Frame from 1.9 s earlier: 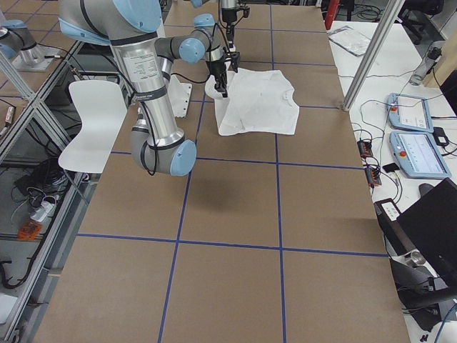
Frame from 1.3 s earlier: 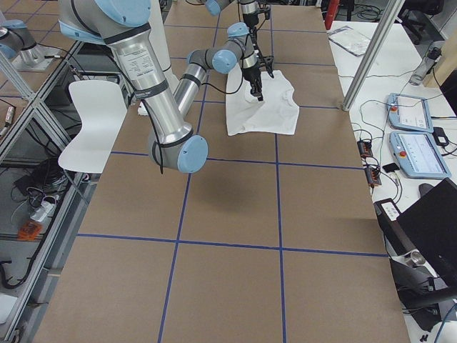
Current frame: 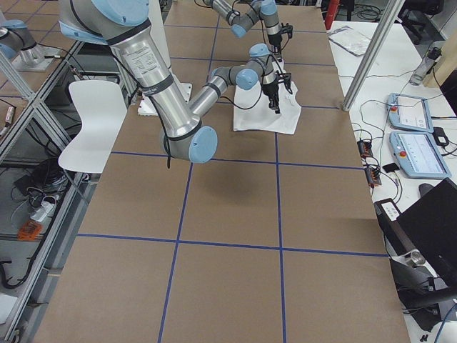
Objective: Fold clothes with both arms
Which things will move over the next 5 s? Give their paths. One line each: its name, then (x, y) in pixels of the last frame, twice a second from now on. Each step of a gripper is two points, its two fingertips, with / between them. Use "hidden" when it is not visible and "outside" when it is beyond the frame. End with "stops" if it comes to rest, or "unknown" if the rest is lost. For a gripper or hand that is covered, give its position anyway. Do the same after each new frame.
white shirt: (266, 101) (266, 101) (266, 101) (266, 101) (266, 101) (266, 100) (266, 99) (266, 98) (274, 92) (285, 85) (293, 80)
robot's left gripper: (280, 62)/(280, 62) (278, 65)/(278, 65) (278, 63)/(277, 65) (276, 55)/(273, 62) (260, 57)/(256, 63) (246, 64)/(243, 71) (241, 71)/(238, 76) (243, 71)/(243, 72) (266, 59)/(266, 59) (293, 56)/(293, 57) (307, 51)/(307, 53)
robot's right gripper: (278, 113)/(278, 113) (278, 119)/(278, 119) (279, 120)/(278, 122) (288, 117)/(287, 129) (295, 126)/(296, 140) (296, 126)/(297, 140) (296, 126)/(297, 140) (296, 126)/(297, 140) (296, 126)/(296, 140) (295, 120)/(294, 134) (285, 103)/(282, 116)

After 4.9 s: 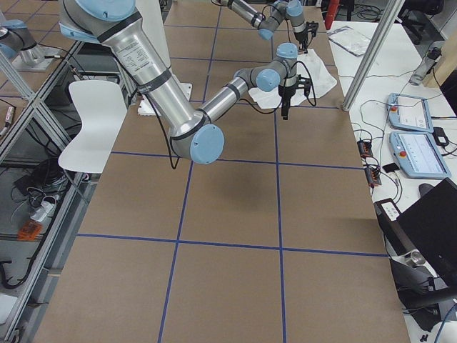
white shirt: (293, 80) (292, 81) (291, 82) (291, 82) (291, 82) (291, 81) (287, 86) (282, 90) (274, 95) (270, 96) (267, 98)
robot's right gripper: (288, 107)/(286, 120) (281, 95)/(275, 106) (279, 95)/(271, 105) (273, 98)/(265, 107) (271, 101)/(263, 109) (269, 103)/(264, 108) (266, 105)/(266, 105) (257, 108)/(256, 109) (234, 108)/(234, 108) (231, 108)/(228, 111) (252, 103)/(245, 113)

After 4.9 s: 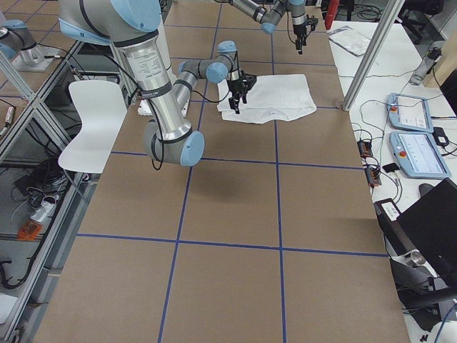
robot's right gripper: (245, 104)/(239, 114) (273, 103)/(268, 112) (290, 108)/(286, 118) (297, 101)/(294, 111) (293, 96)/(289, 106) (295, 98)/(292, 107) (293, 101)/(292, 110) (293, 103)/(293, 112) (295, 108)/(296, 115) (297, 119)/(302, 123) (294, 118)/(299, 124)

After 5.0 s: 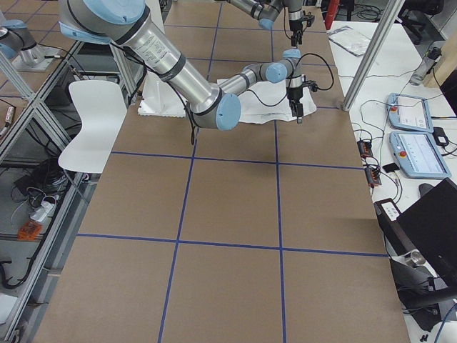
robot's left gripper: (300, 45)/(295, 52) (288, 45)/(284, 50) (259, 54)/(255, 57) (235, 65)/(233, 68) (223, 76)/(223, 81) (221, 81)/(221, 85) (221, 82)/(221, 86) (221, 84)/(221, 84) (220, 83)/(220, 83) stops
robot's right gripper: (294, 118)/(299, 124) (283, 114)/(287, 125) (267, 109)/(266, 124) (254, 113)/(251, 129) (252, 115)/(248, 131) (252, 115)/(248, 131) (252, 115)/(248, 131) (250, 114)/(246, 130) (243, 107)/(234, 121) (235, 101)/(224, 111) (229, 108)/(218, 116)

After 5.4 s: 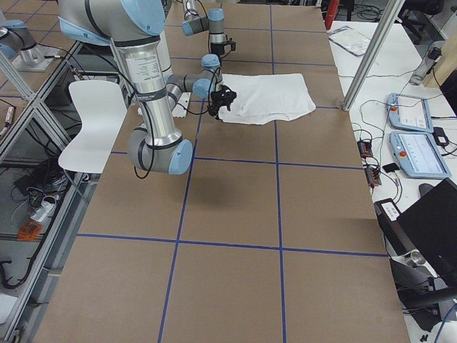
white shirt: (266, 98) (266, 98) (266, 98) (266, 98) (266, 98) (266, 99) (260, 99) (252, 99) (247, 99) (252, 99) (257, 100)
robot's left gripper: (219, 79)/(219, 79) (219, 78)/(219, 78) (219, 77)/(219, 77) (219, 77)/(219, 77) (220, 77)/(220, 77) (219, 77)/(219, 77) (219, 77)/(219, 77) (211, 68)/(211, 68) (210, 59)/(210, 59) (241, 65)/(241, 65) (261, 65)/(261, 65)
robot's right gripper: (229, 111)/(218, 119) (229, 114)/(219, 122) (229, 116)/(219, 123) (230, 115)/(220, 122) (229, 116)/(220, 123) (226, 118)/(224, 120) (225, 113)/(224, 113) (214, 98)/(213, 99) (211, 92)/(210, 93) (237, 98)/(236, 99) (257, 99)/(256, 100)

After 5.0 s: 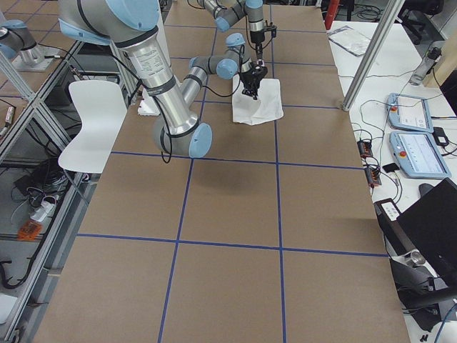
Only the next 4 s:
white shirt: (257, 100) (262, 101) (267, 102) stops
robot's left gripper: (261, 65)/(261, 65) (271, 65)/(271, 65) (281, 73)/(281, 73) (283, 72)/(283, 76) (277, 69)/(275, 77) (275, 76)/(273, 85) (291, 73)/(290, 83) (299, 68)/(298, 78) (300, 57)/(297, 66)
robot's right gripper: (257, 99)/(256, 100) (270, 97)/(269, 98) (275, 104)/(275, 105) (283, 97)/(277, 106) (281, 95)/(274, 107) (281, 94)/(274, 107) (280, 95)/(273, 107) (277, 95)/(270, 107) (280, 105)/(276, 116)

